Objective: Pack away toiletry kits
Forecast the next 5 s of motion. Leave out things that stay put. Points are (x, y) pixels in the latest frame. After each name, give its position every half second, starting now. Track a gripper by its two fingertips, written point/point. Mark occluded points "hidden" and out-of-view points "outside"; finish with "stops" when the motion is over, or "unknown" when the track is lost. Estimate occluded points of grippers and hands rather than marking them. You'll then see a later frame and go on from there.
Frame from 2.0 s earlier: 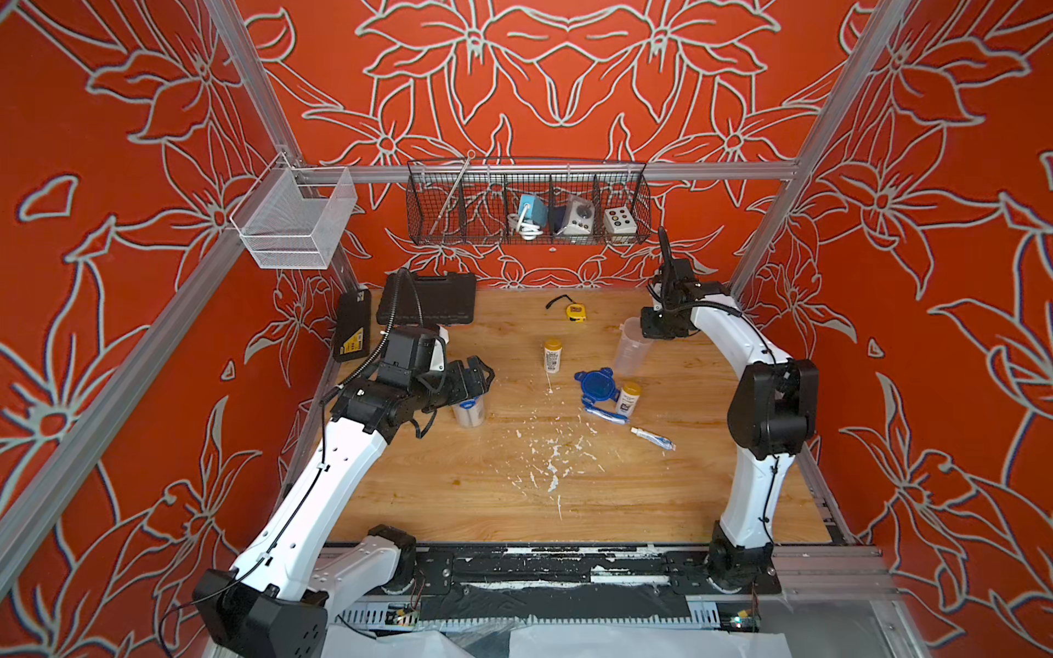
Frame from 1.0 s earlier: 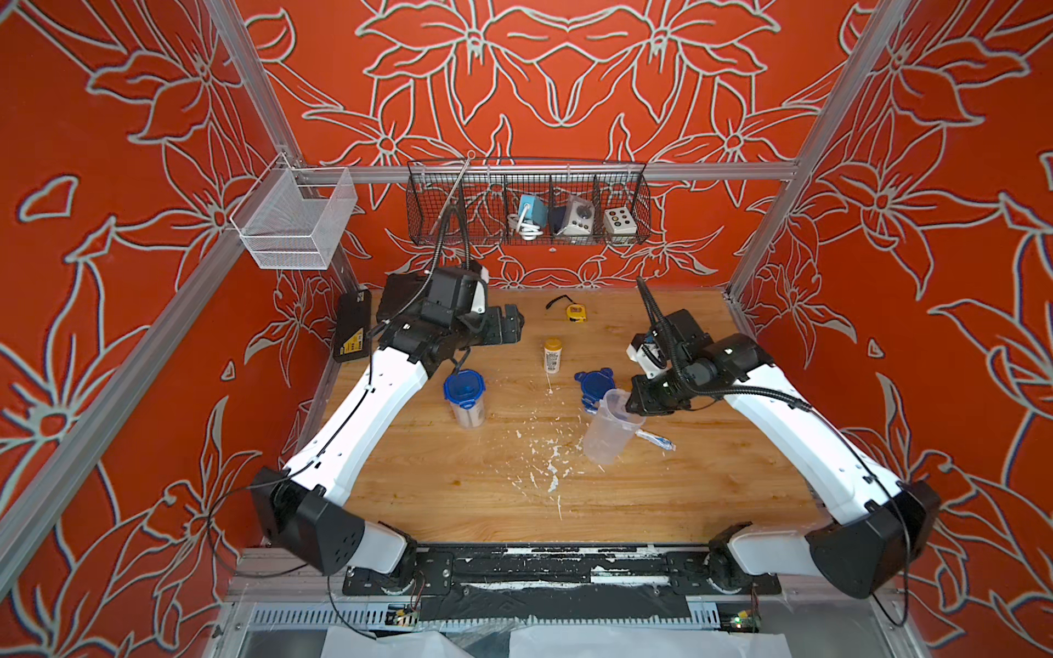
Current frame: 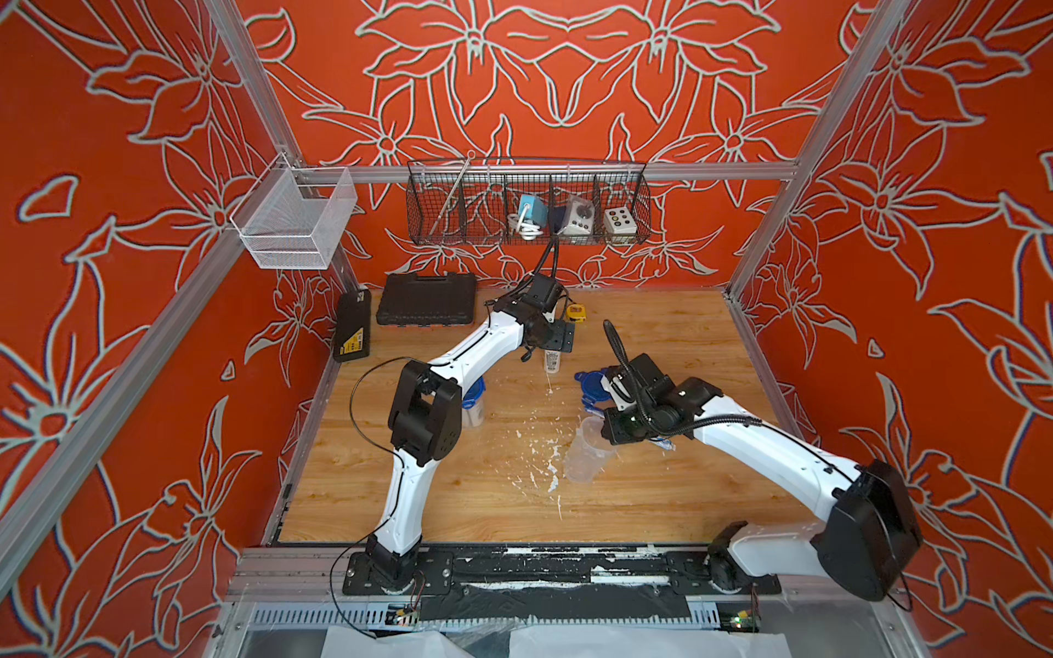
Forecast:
clear plastic container: (587, 449) (584, 448) (579, 449) (576, 449) (575, 452) (574, 452) (572, 455) (580, 456) (591, 457) (602, 457) (611, 459)
small yellow-capped bottle: (553, 357) (553, 357) (552, 356) (550, 350) (580, 388) (577, 434) (572, 452) (580, 456) (592, 459) (604, 462) (612, 465)
small yellow-capped bottle: hidden hidden hidden hidden (627, 400) (627, 400) (627, 400) (628, 404) (630, 409) (632, 415) (657, 432)
robot's left gripper: (535, 336)/(569, 340) (538, 339)/(564, 343) (543, 342)/(558, 345) (545, 335)/(558, 337) (559, 350)/(576, 356) (567, 417)/(582, 426) (560, 424)/(575, 432) (562, 429)/(576, 437) (560, 428)/(582, 442) (561, 427)/(583, 438) (555, 437)/(575, 447)
robot's right gripper: (602, 434)/(607, 433) (599, 434)/(606, 433) (591, 432)/(607, 430) (590, 408)/(620, 402) (635, 385)/(668, 385) (625, 384)/(653, 380) (623, 389)/(638, 386) (630, 387)/(639, 385) (671, 369)/(683, 367) (635, 406)/(643, 402) (642, 419)/(652, 416)

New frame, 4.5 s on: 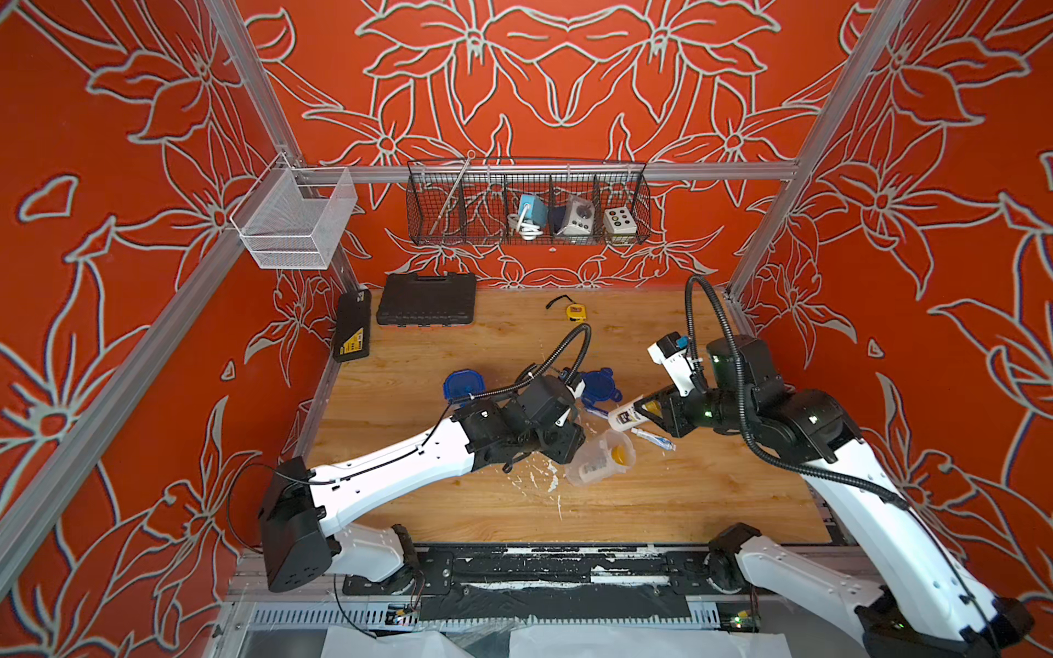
clear plastic container: (602, 457) (611, 459) (621, 462) (625, 462) (615, 462) (599, 462) (580, 462) stops
small yellow-capped bottle: (604, 462) (612, 465) (619, 468) (622, 469) (613, 469) (599, 469) (580, 470) stops
small yellow-capped bottle: (632, 415) (657, 432) (681, 450) (680, 449) (659, 452) (639, 452) (621, 449) (607, 451) (607, 449) (601, 450) (596, 448)
robot's left gripper: (561, 427)/(583, 438) (555, 437)/(575, 447) (564, 441)/(583, 451) (556, 467)/(572, 476) (560, 471)/(575, 476) (569, 482)/(579, 483) (574, 488)/(582, 489) (575, 487)/(584, 487) (531, 464)/(554, 461) (533, 477)/(552, 471) (546, 473)/(562, 466)
robot's right gripper: (635, 406)/(643, 402) (642, 419)/(652, 416) (696, 441)/(707, 446) (685, 435)/(695, 441) (667, 443)/(675, 448) (650, 443)/(656, 448) (631, 439)/(636, 444) (618, 440)/(623, 444) (617, 438)/(622, 442) (609, 443)/(614, 446) (604, 437)/(609, 441)

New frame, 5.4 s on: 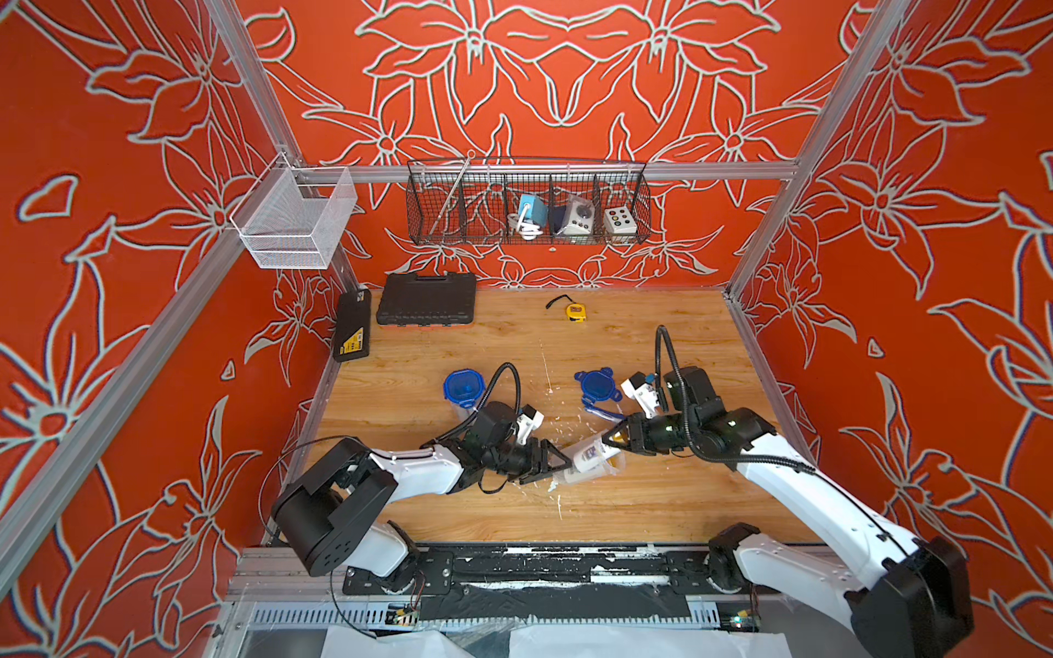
small yellow-capped bottle: (596, 452) (581, 452) (573, 452) stops
white toothpaste tube: hidden hidden hidden (653, 438) (653, 438) (654, 438) (655, 433) (656, 408) (628, 407) (611, 413) (605, 416)
robot's left gripper: (556, 473)/(571, 466) (557, 486)/(573, 479) (551, 486)/(569, 481) (532, 490)/(554, 492) (551, 429)/(577, 439) (552, 408)/(579, 415) (546, 404)/(572, 407) (545, 398)/(571, 398) (592, 394)/(619, 399) (608, 394)/(621, 397) (610, 400)/(614, 401)
robot's right gripper: (602, 440)/(609, 442) (581, 449)/(590, 447) (570, 457)/(583, 450) (575, 422)/(600, 408) (651, 426)/(680, 417) (646, 439)/(672, 432) (648, 439)/(658, 438) (651, 415)/(654, 415) (625, 405)/(627, 404) (606, 409)/(607, 407) (601, 412)/(610, 406)

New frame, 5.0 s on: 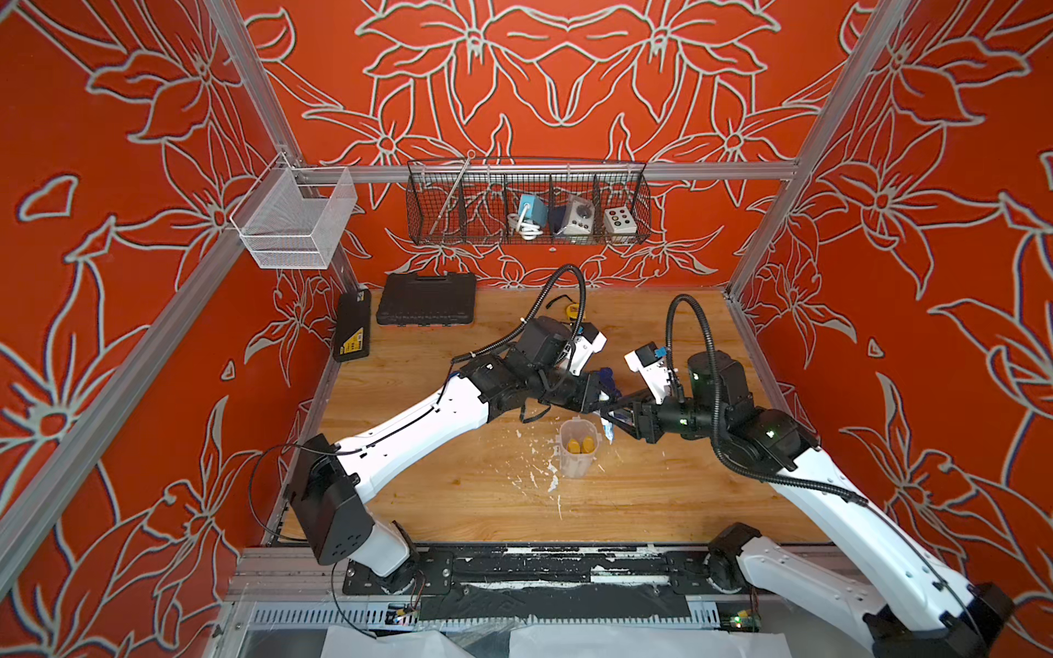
white toothpaste tube: (605, 416) (571, 419) (573, 429) hidden hidden hidden hidden hidden hidden hidden hidden
blue and white toothbrush: hidden (605, 413) (605, 413) (605, 413) (605, 413) (605, 413) (612, 403) (619, 390) (627, 377) (614, 389) (609, 392)
robot's left gripper: (610, 400)/(614, 401) (574, 398)/(579, 400) (576, 398)/(580, 400) (575, 403)/(580, 406) (561, 402)/(587, 417) (523, 399)/(549, 407) (507, 403)/(532, 405) (512, 394)/(538, 398) (551, 385)/(579, 385) (584, 373)/(610, 371) (604, 372)/(612, 372)
robot's right gripper: (601, 412)/(610, 406) (628, 410)/(646, 404) (642, 407)/(676, 405) (648, 409)/(683, 409) (638, 410)/(669, 408) (606, 411)/(633, 407) (601, 421)/(621, 414) (615, 423)/(623, 420) (622, 387)/(630, 383) (606, 396)/(614, 392) (602, 397)/(609, 392)

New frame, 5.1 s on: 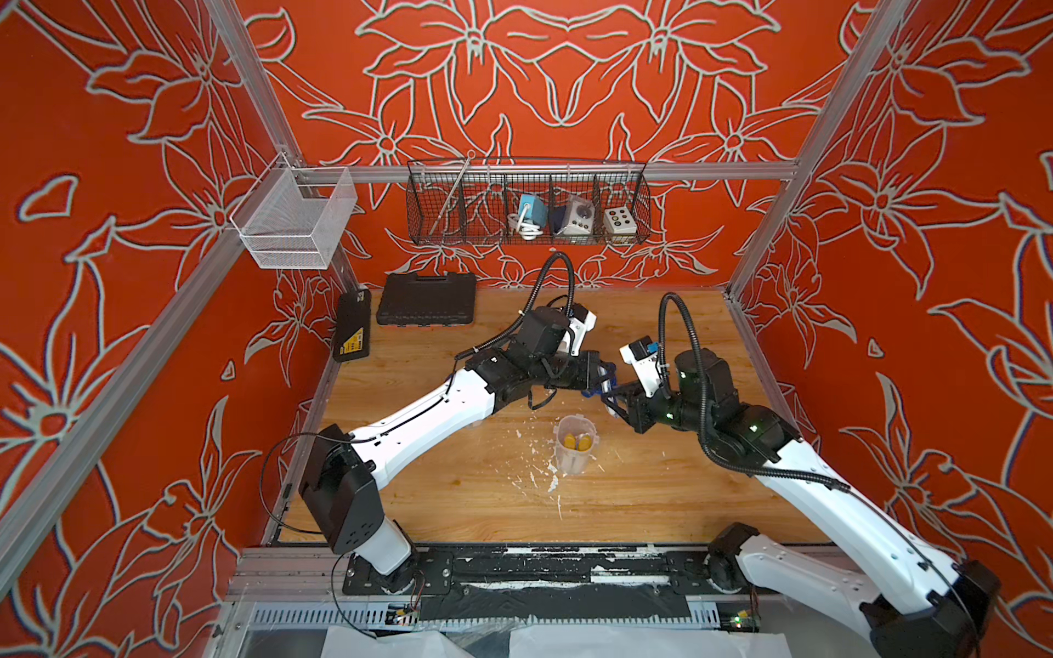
blue and white toothbrush: (609, 392) (586, 413) hidden hidden hidden (576, 436) stops
robot's left gripper: (610, 372)/(611, 372) (579, 388)/(582, 389) (574, 392)/(577, 393) (577, 403)/(580, 405) (571, 411)/(586, 420) (544, 399)/(578, 417) (505, 407)/(542, 418) (503, 406)/(540, 416) (500, 398)/(537, 407) (499, 396)/(536, 404) (490, 396)/(527, 403)
robot's right gripper: (602, 397)/(609, 392) (612, 406)/(638, 391) (624, 408)/(655, 399) (637, 408)/(671, 403) (639, 406)/(674, 402) (630, 385)/(666, 386) (600, 373)/(636, 373) (583, 376)/(618, 374) (584, 380)/(619, 378) (583, 380)/(614, 377) (589, 377)/(620, 369)

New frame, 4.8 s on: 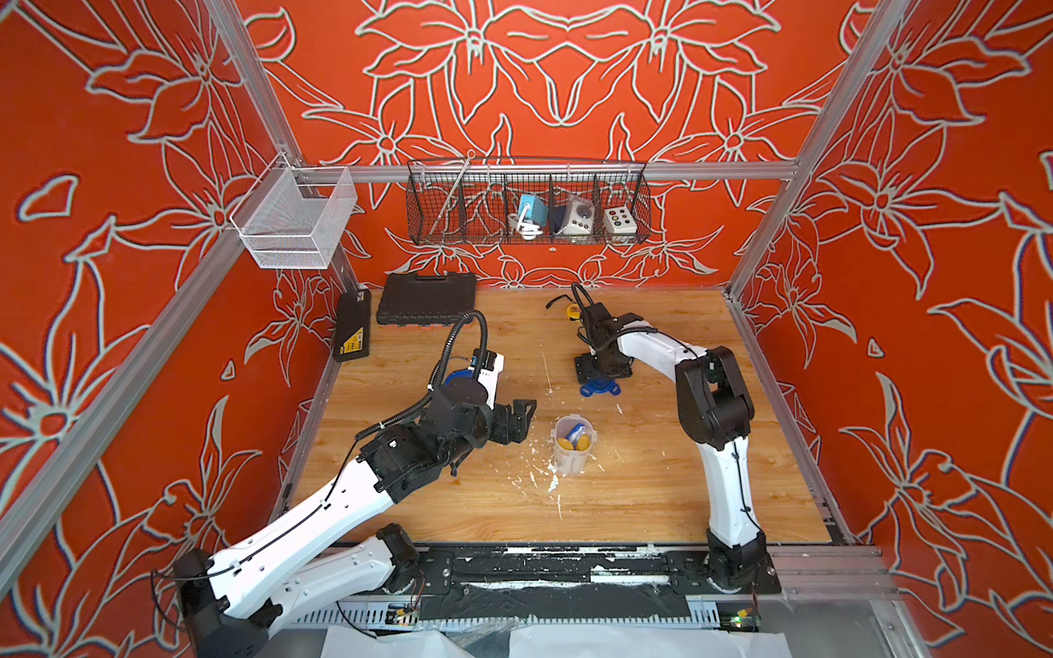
blue lid with tabs: (597, 380) (617, 368) (608, 408) (591, 420) (579, 428) (577, 433) stops
robot's left gripper: (497, 395)/(534, 403) (483, 402)/(519, 407) (466, 404)/(503, 407) (461, 416)/(497, 418) stops
robot's right gripper: (583, 380)/(613, 376) (600, 369)/(633, 359) (591, 413)/(625, 396) (573, 426)/(603, 403) (563, 441)/(590, 416) (563, 445)/(590, 420) stops

